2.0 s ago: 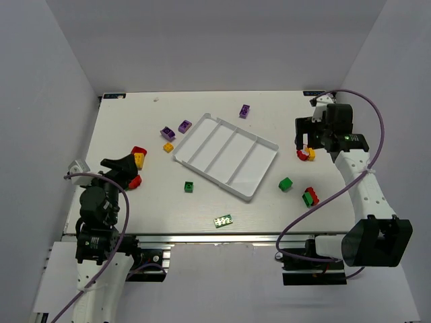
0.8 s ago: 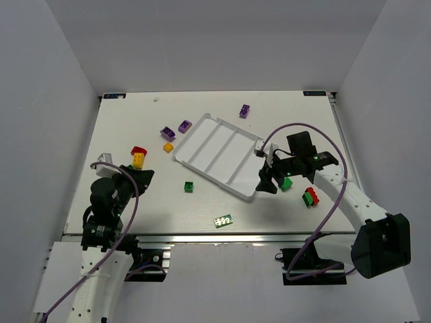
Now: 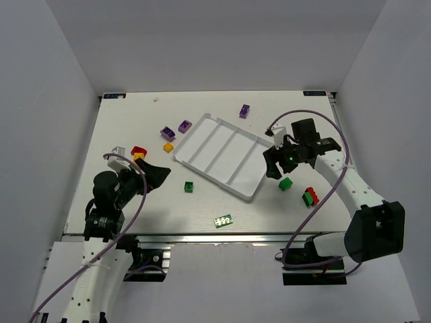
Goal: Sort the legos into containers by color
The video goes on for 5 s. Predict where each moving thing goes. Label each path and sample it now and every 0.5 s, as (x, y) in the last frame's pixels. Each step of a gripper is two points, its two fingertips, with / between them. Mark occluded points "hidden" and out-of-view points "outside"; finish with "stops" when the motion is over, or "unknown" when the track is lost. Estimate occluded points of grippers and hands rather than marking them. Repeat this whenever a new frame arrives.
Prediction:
small green brick: (284, 186) (284, 186) (284, 186) (284, 186) (284, 186) (284, 186) (271, 180) (248, 169) (241, 166) (233, 164) (219, 152)
small green brick: (288, 182) (288, 182) (288, 182) (288, 182) (288, 182) (288, 182) (276, 178) (254, 169) (246, 167) (244, 171) (247, 177)
robot's left gripper: (156, 174)/(169, 169) (157, 173)/(169, 165) (160, 174)/(172, 165) (158, 173)/(171, 165) (158, 179)/(170, 170) (159, 180)/(170, 171) (161, 179)/(172, 170) (189, 173)/(198, 167) (221, 164)/(232, 159) (232, 168)/(242, 165) (237, 166)/(241, 165)
robot's right gripper: (267, 175)/(279, 165) (287, 175)/(298, 166) (292, 194)/(292, 176) (293, 189)/(286, 171) (291, 193)/(284, 178) (291, 192)/(284, 179) (290, 188)/(286, 182) (284, 174)/(282, 166) (249, 176)/(250, 167) (240, 174)/(241, 166) (240, 174)/(241, 166)

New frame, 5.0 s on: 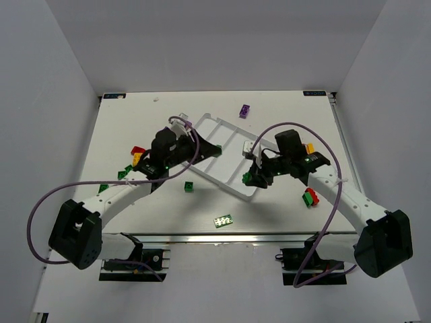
small green brick: (218, 151) (219, 154) (225, 163) (227, 170) stops
small green brick: (247, 178) (249, 173) (243, 155) (235, 149) (234, 154) stops
robot's left gripper: (217, 152)/(221, 150) (217, 154)/(223, 152) (218, 160)/(229, 157) (196, 165)/(211, 160) (176, 188)/(192, 180) (175, 189)/(192, 185) (182, 186)/(196, 185) (184, 188)/(192, 188) (196, 179)/(204, 179) (216, 165)/(223, 165) (221, 160)/(229, 161)
robot's right gripper: (245, 183)/(246, 176) (248, 177)/(251, 170) (240, 157)/(244, 152) (234, 152)/(239, 145) (233, 155)/(243, 142) (240, 163)/(241, 159) (241, 165)/(243, 159) (243, 163)/(245, 157) (246, 162)/(249, 157) (248, 167)/(251, 160) (249, 169)/(253, 160)

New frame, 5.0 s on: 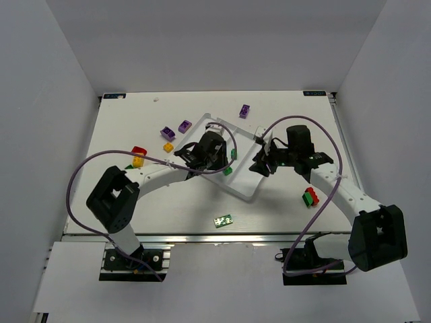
long red brick: (312, 196) (312, 196) (312, 196) (312, 196) (312, 196) (312, 196) (301, 182) (263, 166) (246, 168) (243, 167) (242, 167)
larger green brick: (308, 199) (308, 199) (308, 199) (308, 199) (308, 199) hidden hidden (263, 173) (247, 175) (243, 174) (242, 174)
robot's left gripper: (219, 162)/(227, 163) (224, 158)/(232, 159) (220, 159)/(234, 160) (195, 168)/(208, 167) (175, 187)/(190, 183) (177, 186)/(193, 182) (182, 184)/(197, 180) (209, 169)/(223, 168) (227, 160)/(239, 161) (231, 166)/(244, 166) (235, 167)/(245, 167)
robot's right gripper: (249, 168)/(253, 160) (251, 172)/(255, 162) (259, 174)/(266, 160) (295, 185)/(303, 176) (306, 198)/(321, 186) (303, 205)/(318, 194) (307, 203)/(315, 198) (284, 180)/(288, 170) (249, 179)/(249, 166) (243, 178)/(243, 165) (240, 178)/(240, 166)

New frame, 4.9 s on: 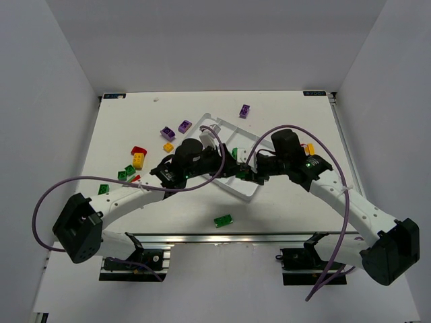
long red brick: (242, 167) (242, 167) (234, 165) (227, 163) (227, 161) (225, 158) (222, 155) (221, 154) (220, 153) (211, 143) (201, 146)
larger green brick: (242, 174) (242, 174) (236, 173) (232, 171) (231, 169) (230, 167) (226, 164) (225, 162) (224, 161) (226, 166) (237, 157)
robot's left gripper: (238, 168)/(245, 168) (239, 168)/(245, 168) (238, 167)/(244, 167) (224, 154)/(230, 155) (221, 162)/(225, 167) (221, 160)/(225, 165) (220, 157)/(223, 162) (216, 155)/(219, 159) (215, 153)/(218, 157) (213, 151)/(216, 155) (202, 143)/(207, 145)
robot's right gripper: (240, 178)/(240, 166) (241, 178)/(241, 165) (240, 182)/(241, 159) (239, 188)/(243, 168) (230, 182)/(228, 169) (229, 175)/(226, 165) (227, 169)/(225, 162) (225, 163)/(224, 157) (224, 160)/(223, 156) (225, 164)/(224, 159) (229, 165)/(231, 160)

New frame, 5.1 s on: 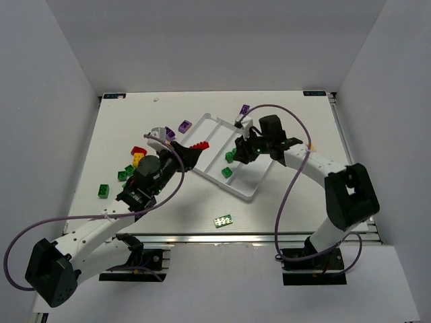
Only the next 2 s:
long red brick: (199, 147) (203, 144) (208, 140) (216, 133) (223, 129)
larger green brick: (239, 155) (239, 149) (239, 144) stops
robot's left gripper: (194, 149)/(201, 148) (193, 155)/(200, 154) (196, 146)/(202, 144) (214, 127)/(221, 127) (220, 128)/(227, 128)
robot's right gripper: (234, 157)/(238, 152) (236, 141)/(242, 136) (241, 142)/(251, 133) (254, 131)/(254, 131) (262, 147)/(262, 147)

